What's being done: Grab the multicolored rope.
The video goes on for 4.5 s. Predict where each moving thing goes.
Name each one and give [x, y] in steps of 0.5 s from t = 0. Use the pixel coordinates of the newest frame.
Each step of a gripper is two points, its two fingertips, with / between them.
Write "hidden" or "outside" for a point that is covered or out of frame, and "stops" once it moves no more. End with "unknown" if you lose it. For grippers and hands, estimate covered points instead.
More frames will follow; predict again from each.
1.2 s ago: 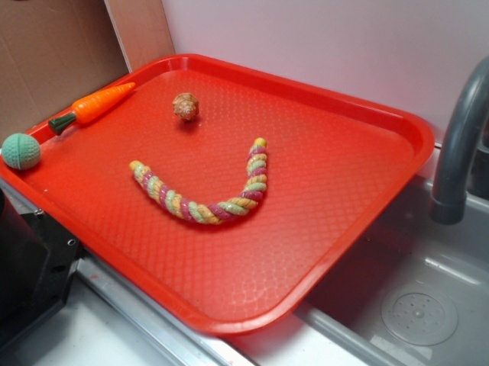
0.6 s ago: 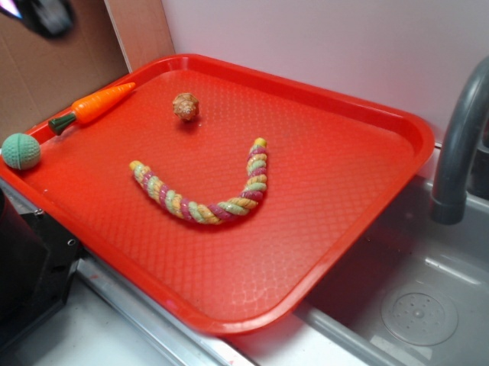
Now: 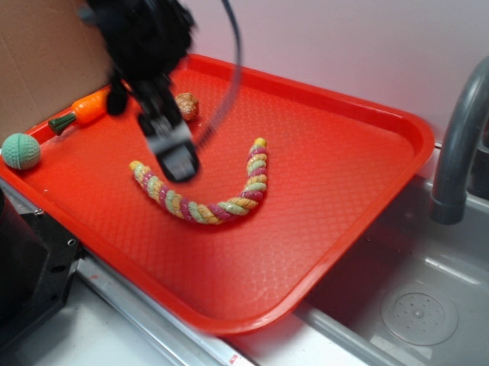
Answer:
multicolored rope: [207, 194] [207, 192] [204, 184] [202, 178] [202, 178] [202, 178] [202, 178] [203, 179] [187, 168] [111, 105]
robot's right gripper: [183, 138]/[197, 172] [221, 184]/[233, 226] [224, 189]/[232, 213] [220, 183]/[229, 207] [214, 173]/[224, 209] [214, 173]/[225, 212] [217, 178]/[226, 218] [234, 193]/[242, 235] [221, 195]/[225, 216] [136, 94]/[148, 104]

